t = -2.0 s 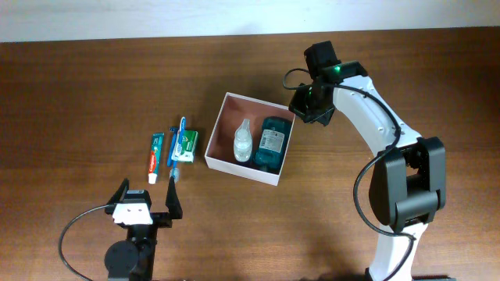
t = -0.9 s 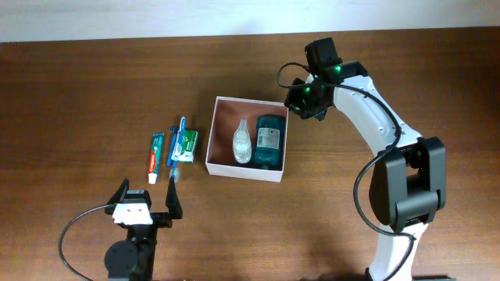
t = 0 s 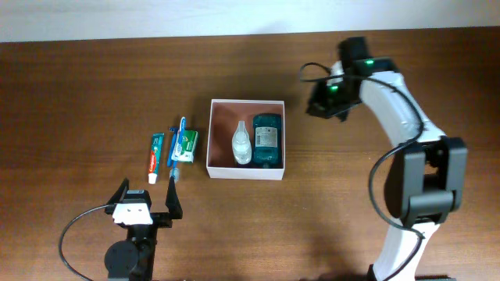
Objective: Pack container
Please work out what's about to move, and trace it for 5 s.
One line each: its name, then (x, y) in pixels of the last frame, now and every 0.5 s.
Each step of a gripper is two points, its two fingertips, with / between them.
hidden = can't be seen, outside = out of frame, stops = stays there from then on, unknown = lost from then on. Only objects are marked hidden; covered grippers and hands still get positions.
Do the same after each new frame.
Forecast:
robot's right gripper: (309, 111)/(309, 111) (345, 107)/(345, 108) (343, 95)/(343, 95) (352, 83)/(352, 83) (353, 77)/(352, 77) (355, 73)/(354, 82) (354, 78)/(354, 78) (361, 67)/(358, 83) (362, 59)/(357, 93) (361, 63)/(361, 94) (361, 63)/(361, 94)

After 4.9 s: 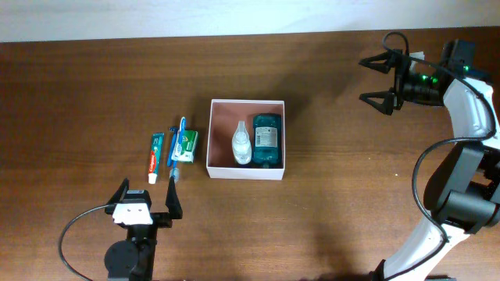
robot's right gripper: (361, 63)/(361, 94) (360, 80)/(360, 80) (361, 80)/(361, 81) (361, 81)/(361, 81) (361, 81)/(361, 81) (363, 72)/(371, 101) (385, 89)/(406, 115) stops

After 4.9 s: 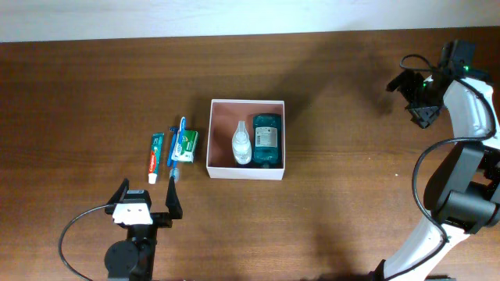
robot's left gripper: (129, 179)/(171, 178) (129, 178)/(171, 177) (143, 172)/(185, 180) (148, 128)/(187, 131) (166, 136)/(184, 137) (176, 135)/(176, 135) (171, 135)/(185, 136) (174, 136)/(189, 137) (181, 134)/(181, 134) (178, 126)/(178, 126) (164, 119)/(183, 120)

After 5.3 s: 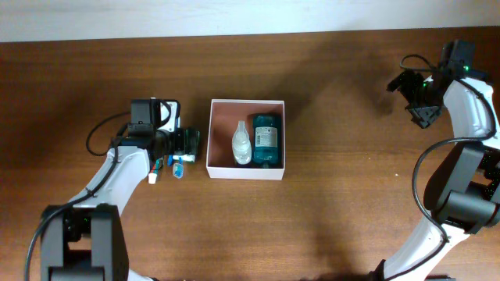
toothpaste tube: (155, 157) (155, 157) (155, 157) (155, 157) (155, 157) (155, 157) (155, 157) (154, 157) (159, 146) (181, 116) (206, 111)
blue and white toothbrush: (179, 146) (179, 146) (179, 146) (180, 147) (169, 145) stops
robot's left gripper: (163, 134)/(196, 135) (171, 135)/(189, 136) (177, 136)/(189, 136) (180, 135)/(183, 135) (178, 126)/(178, 126) (166, 133)/(171, 133) (146, 148)/(171, 146) (139, 155)/(163, 151) (148, 150)/(151, 150) (159, 97)/(162, 97) (221, 112)/(223, 112)

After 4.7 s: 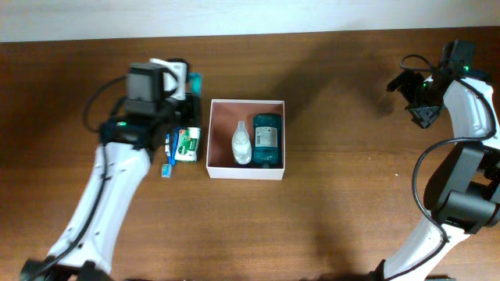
toothpaste tube: (191, 101) (219, 120) (229, 143) stops
blue and white toothbrush: (167, 145) (167, 145) (167, 145) (167, 145) (167, 145) (167, 145) (167, 145) (166, 146) (164, 148) (163, 118) (219, 108)
robot's left gripper: (199, 101)/(201, 101) (225, 117)/(228, 117) (207, 113)/(233, 116) (153, 123)/(184, 119) (146, 133)/(182, 127) (150, 137)/(166, 133) (156, 146)/(170, 143) (159, 146)/(168, 144) (163, 147)/(164, 147) (165, 117)/(167, 116) (218, 110)/(220, 110)

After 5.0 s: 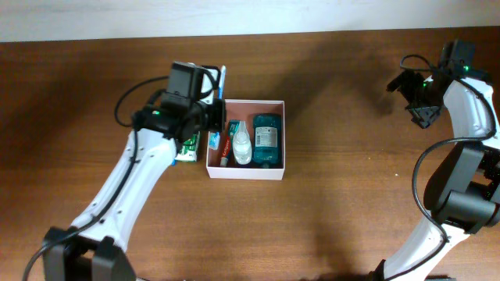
blue and white toothbrush: (219, 108) (227, 125) (228, 130) (229, 137) stops
robot's left gripper: (218, 110)/(220, 110) (227, 122)/(229, 122) (217, 124)/(237, 127) (205, 120)/(226, 122) (168, 118)/(194, 116) (153, 128)/(179, 123) (153, 134)/(182, 129) (155, 138)/(179, 133) (158, 140)/(180, 137) (160, 139)/(179, 136) (156, 139)/(179, 136)

